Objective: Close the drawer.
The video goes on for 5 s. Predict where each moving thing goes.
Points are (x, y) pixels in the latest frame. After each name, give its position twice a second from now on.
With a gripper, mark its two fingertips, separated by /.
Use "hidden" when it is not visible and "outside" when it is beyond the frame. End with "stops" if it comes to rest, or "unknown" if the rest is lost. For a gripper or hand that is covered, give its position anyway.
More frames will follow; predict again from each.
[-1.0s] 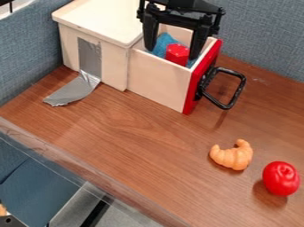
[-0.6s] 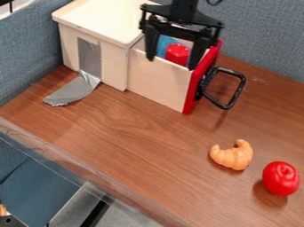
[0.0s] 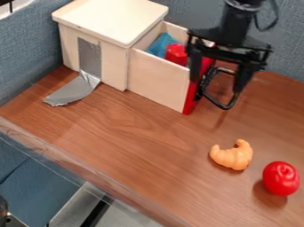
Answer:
wooden drawer with red front: (177, 68) (177, 68) (177, 68) (177, 68) (177, 68) (177, 68) (177, 68) (177, 68) (177, 68) (176, 67) (168, 65)
red hexagonal block: (177, 55) (177, 55) (177, 55) (177, 55) (177, 55) (177, 55) (177, 55) (177, 55) (177, 55) (176, 55) (169, 53)
blue cloth: (171, 52) (171, 52) (171, 52) (171, 52) (171, 52) (171, 52) (171, 52) (171, 52) (171, 52) (170, 52) (163, 50)
black robot gripper: (194, 81)/(237, 92) (226, 99)/(265, 103) (241, 101)/(272, 97) (255, 103)/(280, 90) (270, 105)/(287, 83) (264, 111)/(279, 88) (258, 117)/(272, 94) (254, 120)/(267, 96) (241, 118)/(254, 95) (239, 116)/(250, 93) (229, 116)/(241, 93)

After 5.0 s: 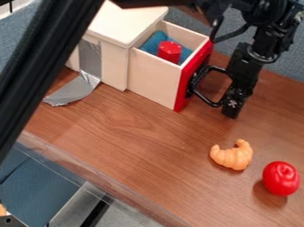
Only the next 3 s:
wooden drawer with red front: (168, 65) (160, 61) (149, 56) (139, 52) (131, 49) (121, 46) (120, 45)
red hexagonal block: (169, 53) (161, 50) (150, 46) hidden hidden hidden hidden
blue cloth: (163, 50) (155, 46) (145, 43) hidden hidden hidden hidden
black robot gripper: (229, 116)/(241, 93) (222, 104)/(233, 83) (209, 102)/(220, 82) (197, 100)/(208, 82) (188, 96)/(199, 79) (178, 92)/(190, 77) (176, 91)/(189, 76)

